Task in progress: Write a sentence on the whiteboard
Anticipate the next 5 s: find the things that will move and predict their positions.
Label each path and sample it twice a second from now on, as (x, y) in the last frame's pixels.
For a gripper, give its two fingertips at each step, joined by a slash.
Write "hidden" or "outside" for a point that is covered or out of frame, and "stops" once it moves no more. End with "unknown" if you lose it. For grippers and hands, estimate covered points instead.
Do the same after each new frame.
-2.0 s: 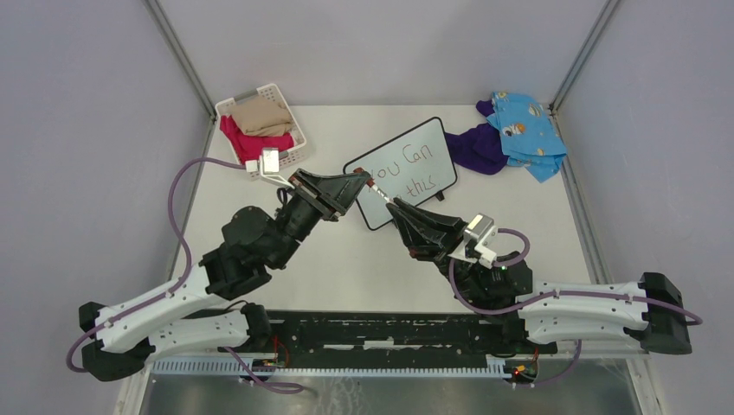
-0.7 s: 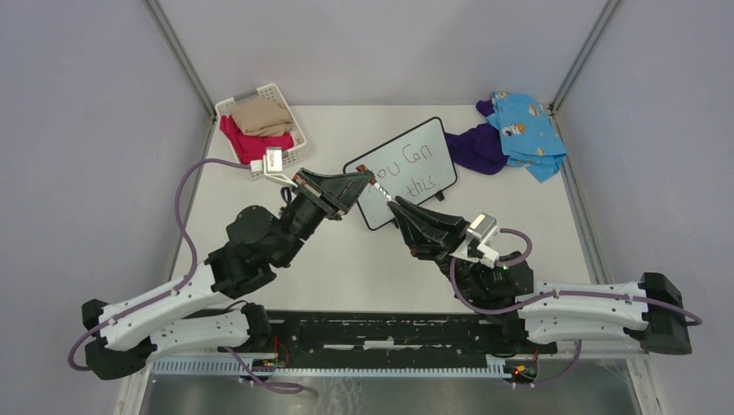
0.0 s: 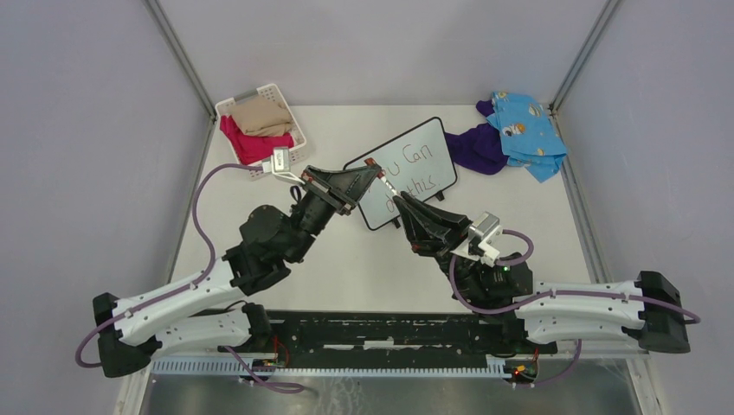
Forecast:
robot's left gripper: (381, 169)/(382, 168) (384, 169)/(385, 168) (388, 180)/(389, 178) (378, 191)/(389, 189) (366, 177)/(373, 176) (357, 169)/(361, 168) (365, 169)/(367, 169) (378, 165)/(379, 164) (366, 174)/(367, 173) (370, 185)/(378, 184) (366, 183)/(372, 182)

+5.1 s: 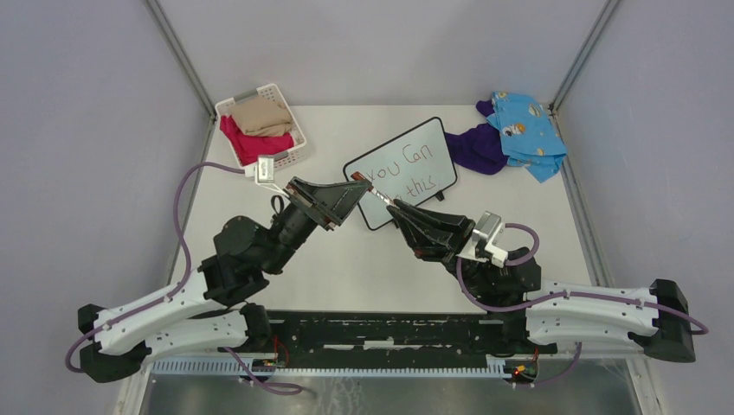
white marker with red cap: (378, 195) (382, 191) (380, 192) (379, 193) (377, 193) (374, 193) (360, 188) (321, 209) (313, 220) stops
robot's left gripper: (364, 180)/(368, 179) (374, 178)/(375, 178) (381, 178)/(383, 178) (366, 185)/(371, 184) (379, 189)/(384, 189) (381, 188)/(381, 188) (364, 182)/(365, 182) (314, 183)/(316, 183) (312, 217)/(313, 217) stops
robot's right gripper: (390, 204)/(392, 202) (391, 204)/(393, 201) (394, 201)/(396, 198) (389, 204)/(392, 201) (387, 205)/(389, 202) (387, 205)/(389, 202) (387, 226)/(411, 194) (405, 235)/(432, 212) (404, 247)/(429, 226) (415, 244)/(440, 225) (415, 238)/(441, 220)

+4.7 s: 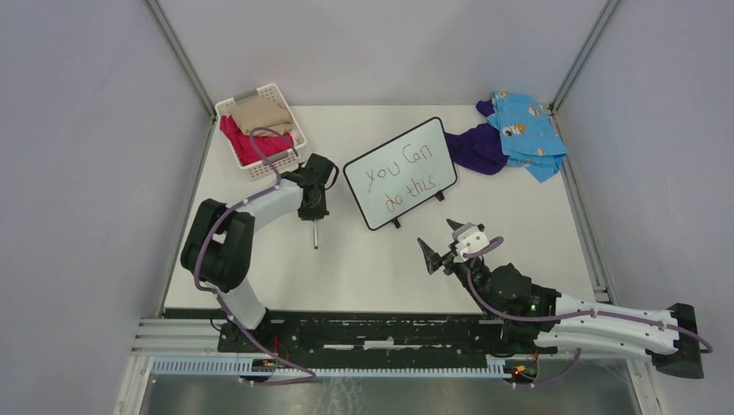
robot's left gripper: (313, 218)/(314, 218) (315, 218)/(316, 218) (315, 218)/(317, 218) (314, 217)/(319, 217) (312, 218)/(324, 216) (301, 214)/(327, 211) (285, 190)/(312, 184) (304, 185)/(333, 185) (322, 179)/(351, 179) (327, 166)/(358, 170) (323, 171)/(354, 176)
robot's right gripper: (417, 238)/(444, 220) (415, 236)/(442, 219) (416, 236)/(442, 218) (417, 236)/(444, 219) (417, 236)/(444, 219) (415, 234)/(442, 217) (420, 217)/(444, 206) (425, 226)/(452, 217) (432, 219)/(464, 216) (439, 194)/(475, 192) (425, 194)/(460, 183)

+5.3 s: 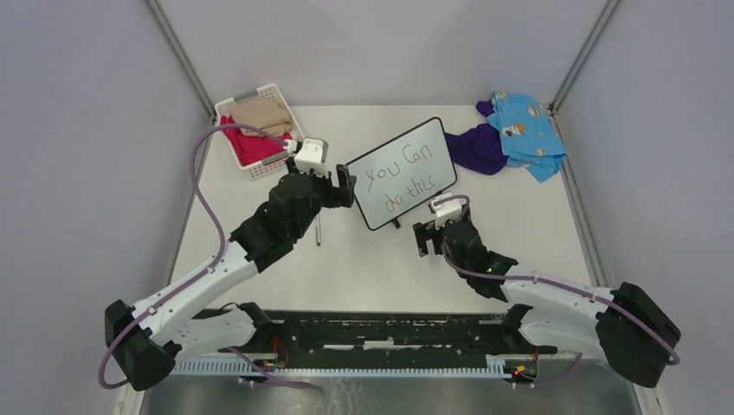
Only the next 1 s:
robot's left gripper: (323, 171)/(353, 176) (318, 170)/(350, 174) (315, 159)/(348, 162)
robot's right gripper: (418, 231)/(448, 219) (419, 213)/(451, 200) (467, 146)/(511, 143)

